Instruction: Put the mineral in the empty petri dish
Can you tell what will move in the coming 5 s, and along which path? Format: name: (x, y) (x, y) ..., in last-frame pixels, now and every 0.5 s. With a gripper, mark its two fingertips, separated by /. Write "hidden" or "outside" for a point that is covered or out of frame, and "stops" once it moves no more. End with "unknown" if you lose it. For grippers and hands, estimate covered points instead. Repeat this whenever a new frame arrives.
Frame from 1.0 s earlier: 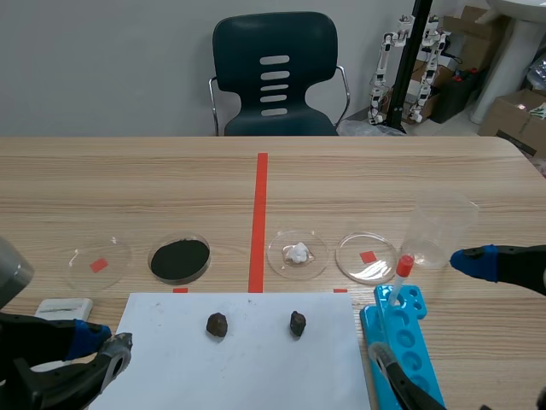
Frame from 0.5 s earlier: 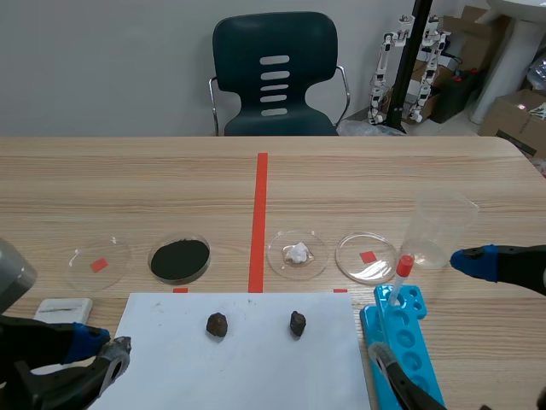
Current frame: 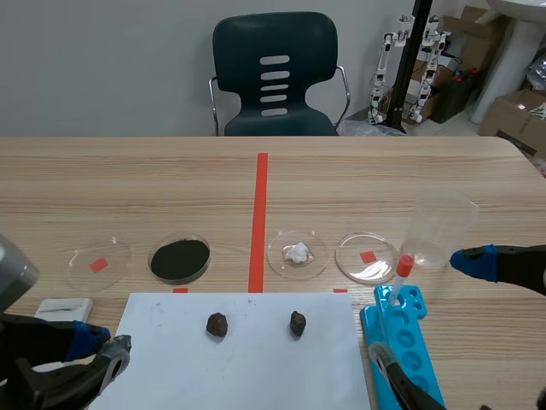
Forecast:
robot's left gripper: (116, 338)/(125, 348) (159, 281)/(168, 290) (114, 235)/(123, 238) (95, 233)/(104, 234) (92, 246)/(101, 246) (91, 248)/(100, 249) (84, 249)/(107, 249) (61, 236)/(127, 239) (33, 255)/(105, 261) stops

